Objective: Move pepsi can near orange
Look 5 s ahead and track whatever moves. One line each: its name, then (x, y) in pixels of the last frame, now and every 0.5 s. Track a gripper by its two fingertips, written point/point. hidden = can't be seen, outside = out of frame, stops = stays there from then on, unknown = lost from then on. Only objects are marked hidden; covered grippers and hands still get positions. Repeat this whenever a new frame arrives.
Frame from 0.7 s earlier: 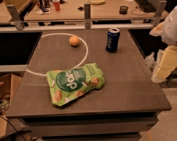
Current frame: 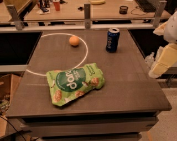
robot gripper with yellow fingers: (152, 75)/(154, 32) (151, 70)/(160, 32) (150, 65)/(165, 32) (148, 61)/(167, 32) (145, 59)/(163, 33) (141, 55)/(158, 32) (133, 49)/(154, 28) (125, 47)/(145, 29) (118, 47)/(137, 30) (112, 48)/(130, 31) (109, 48)/(127, 31)

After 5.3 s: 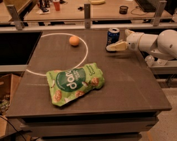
blue pepsi can: (113, 40) (114, 38) (115, 37) (112, 31) (107, 26) (102, 27) (98, 29) (93, 28) (87, 29) (83, 31) (79, 35)
orange: (74, 41) (74, 41) (74, 41) (74, 41) (74, 41) (74, 41) (74, 41) (74, 41) (74, 41) (73, 41) (70, 42)
robot gripper with yellow fingers: (107, 48)/(126, 31) (108, 44)/(118, 33) (108, 41)/(115, 34) (105, 36)/(112, 29) (101, 31)/(108, 24) (96, 32)/(102, 25) (93, 34)/(99, 26) (87, 34)/(93, 26) (82, 36)/(87, 26) (79, 38)/(83, 28) (75, 42)/(79, 32)

